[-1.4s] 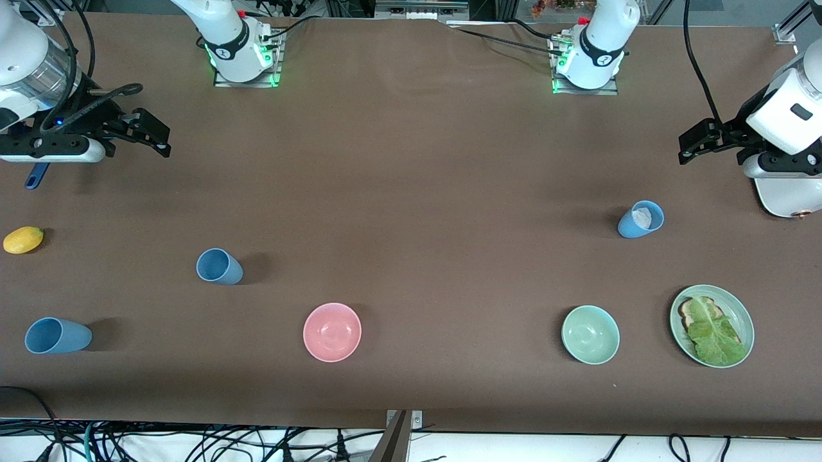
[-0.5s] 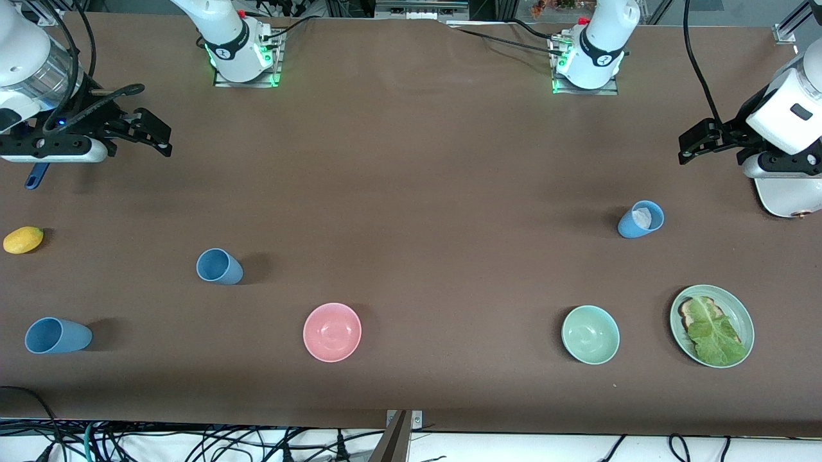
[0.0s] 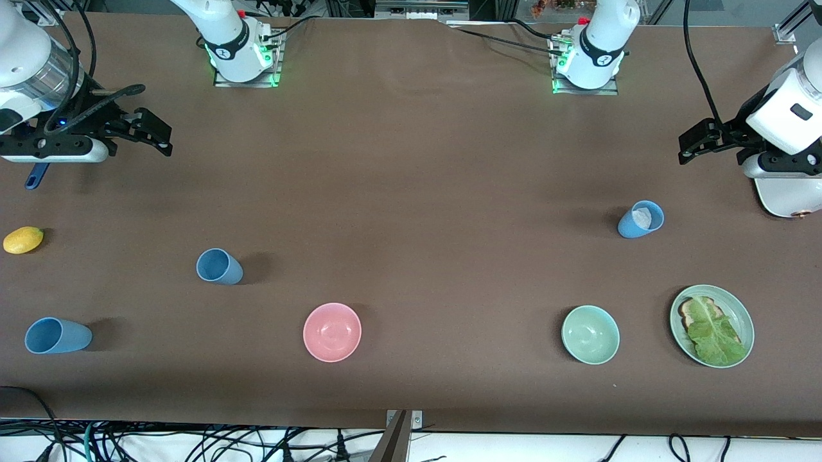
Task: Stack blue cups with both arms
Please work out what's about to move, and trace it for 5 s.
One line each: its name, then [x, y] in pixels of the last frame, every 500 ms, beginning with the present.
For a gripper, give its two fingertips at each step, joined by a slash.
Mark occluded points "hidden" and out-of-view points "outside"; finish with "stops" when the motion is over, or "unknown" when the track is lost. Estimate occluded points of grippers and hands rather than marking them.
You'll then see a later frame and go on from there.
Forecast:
robot's left gripper: [682, 158]/[736, 159] [683, 158]/[737, 159] [684, 159]/[738, 159] [688, 159]/[742, 159] [710, 171]/[764, 167] [717, 186]/[767, 184] [697, 212]/[741, 212] [669, 211]/[708, 211] [651, 211]/[687, 212] [646, 214]/[675, 215] [655, 215]/[658, 215]
robot's right gripper: [117, 152]/[168, 152] [117, 152]/[168, 152] [117, 152]/[168, 152] [117, 152]/[168, 152] [118, 152]/[168, 152] [120, 153]/[170, 153] [124, 156]/[173, 156] [129, 159]/[178, 160] [135, 166]/[182, 166] stops

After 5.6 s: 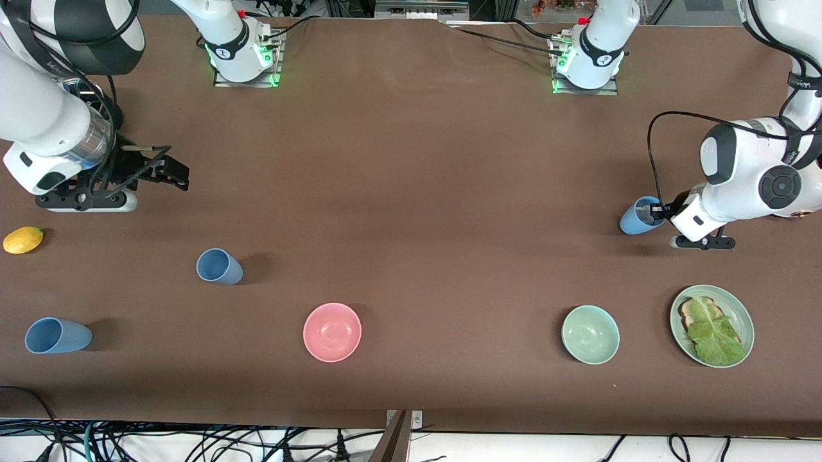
blue cup with white contents: [641, 216] [600, 212] [508, 199] [479, 200] [451, 201] [424, 201] stops
empty blue cup: [220, 267] [220, 267] [220, 267] [220, 267] [220, 268] [220, 268] [223, 264] [225, 263] [225, 263] [247, 259] [280, 252]
robot's left gripper: [657, 215]/[659, 215] [619, 211]/[622, 211] [522, 195]/[524, 195] [455, 198]/[458, 198] [438, 198]/[440, 198] [433, 199]/[441, 197] [422, 202]/[452, 197] [425, 200]/[460, 194] [470, 188]/[512, 185] [537, 200]/[582, 203] [610, 177]/[662, 183]
robot's right gripper: [137, 186]/[184, 186] [144, 212]/[189, 211] [146, 249]/[188, 245] [164, 274]/[202, 271] [171, 280]/[205, 277] [185, 280]/[205, 279] [179, 277]/[210, 275] [172, 262]/[204, 259] [185, 266]/[212, 264] [210, 266]/[212, 266] [225, 263]/[227, 263]

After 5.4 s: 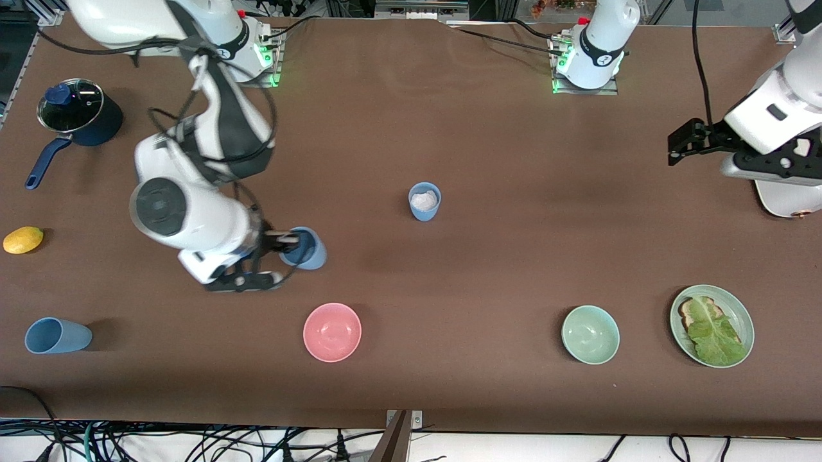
empty blue cup: [303, 248] [388, 211] [422, 195] [426, 189] [426, 182] [426, 183] [425, 187] stops
robot's left gripper: [672, 161]/[726, 168] [688, 157]/[743, 162] [695, 153]/[748, 157] [699, 152]/[752, 155] [697, 152]/[750, 155] [697, 152]/[751, 155] [693, 152]/[747, 156] stops
robot's right gripper: [282, 249]/[284, 249] [370, 208]/[371, 208] [410, 187]/[412, 187] [407, 185]/[409, 185] [406, 177]/[407, 177] [408, 174]/[410, 174] [399, 175]/[417, 177] [365, 192]/[404, 198] [224, 192]/[271, 196] [106, 167]/[156, 170] [98, 160]/[147, 162]

